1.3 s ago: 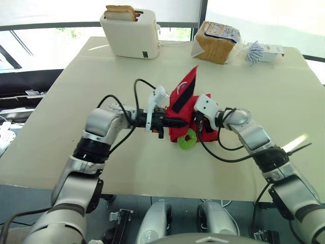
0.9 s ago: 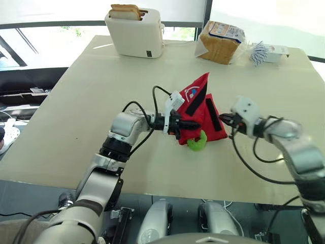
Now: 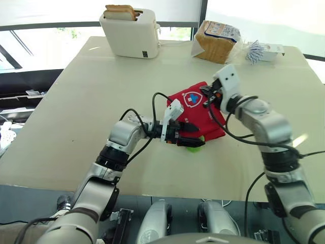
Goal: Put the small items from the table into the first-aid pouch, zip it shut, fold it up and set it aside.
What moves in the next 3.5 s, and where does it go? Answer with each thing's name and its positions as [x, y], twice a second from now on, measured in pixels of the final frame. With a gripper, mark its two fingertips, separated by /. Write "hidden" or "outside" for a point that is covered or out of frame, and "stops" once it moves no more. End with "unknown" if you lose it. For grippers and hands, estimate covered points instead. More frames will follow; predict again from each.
red first-aid pouch: [196, 113] [195, 115] [194, 116] [194, 116] [193, 116] [268, 100] [290, 108] [288, 109]
green ring toy: [194, 142] [195, 141] [195, 139] [192, 141] [188, 142] [238, 106] [260, 102] [256, 102]
left gripper: [199, 129]/[206, 143] [181, 123]/[189, 138] [164, 116]/[172, 132] [149, 108]/[156, 127] [156, 107]/[164, 126] [186, 100]/[194, 117] [197, 85]/[208, 100] [187, 90]/[197, 106]
right gripper: [204, 105]/[200, 88] [203, 110]/[205, 100] [201, 114]/[210, 111] [208, 117]/[219, 113] [205, 127]/[207, 125] [267, 112]/[271, 112] [282, 114]/[285, 115] [257, 133]/[278, 140]

